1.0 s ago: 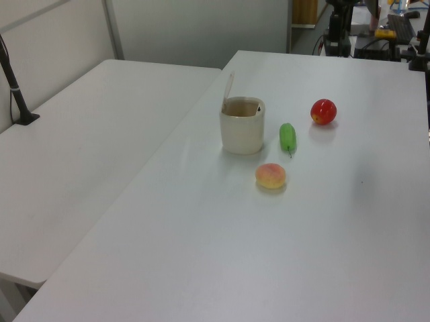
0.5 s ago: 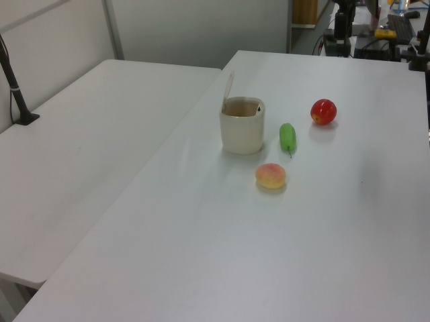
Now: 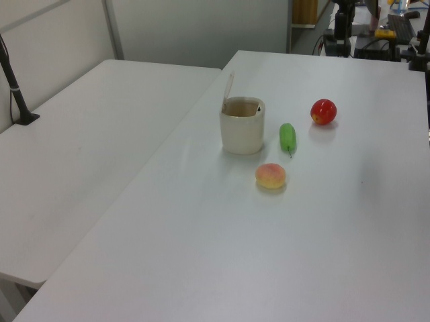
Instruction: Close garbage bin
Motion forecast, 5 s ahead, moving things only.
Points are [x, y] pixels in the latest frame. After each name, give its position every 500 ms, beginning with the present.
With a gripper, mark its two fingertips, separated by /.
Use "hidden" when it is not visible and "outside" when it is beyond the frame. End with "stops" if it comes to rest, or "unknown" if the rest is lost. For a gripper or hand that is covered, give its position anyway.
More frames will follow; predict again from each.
white garbage bin lid: [228, 91] [228, 91] [228, 91] [228, 91] [228, 91] [228, 91] [228, 91] [228, 91] [228, 91] [229, 92] [235, 98]
gripper: [347, 38]/[341, 52] [346, 39]/[340, 53] [343, 50]/[342, 52] [339, 56]/[339, 56] [314, 58]/[314, 58] [275, 49]/[275, 49] [243, 53]/[243, 53] [226, 60]/[225, 60] [221, 66]/[221, 66] [227, 74]/[227, 74] [242, 88]/[242, 88]

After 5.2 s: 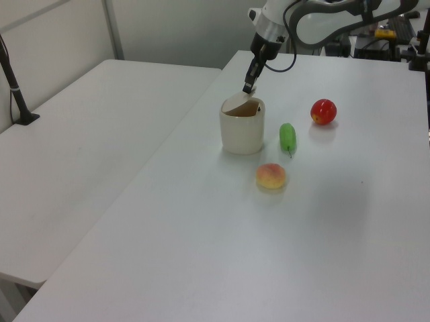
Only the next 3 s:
gripper: [246, 91]/[246, 92] [251, 99]/[251, 99] [253, 106]/[253, 106] [253, 106]/[253, 106] [258, 99]/[257, 99] [294, 72]/[294, 73] [321, 61]/[320, 62]

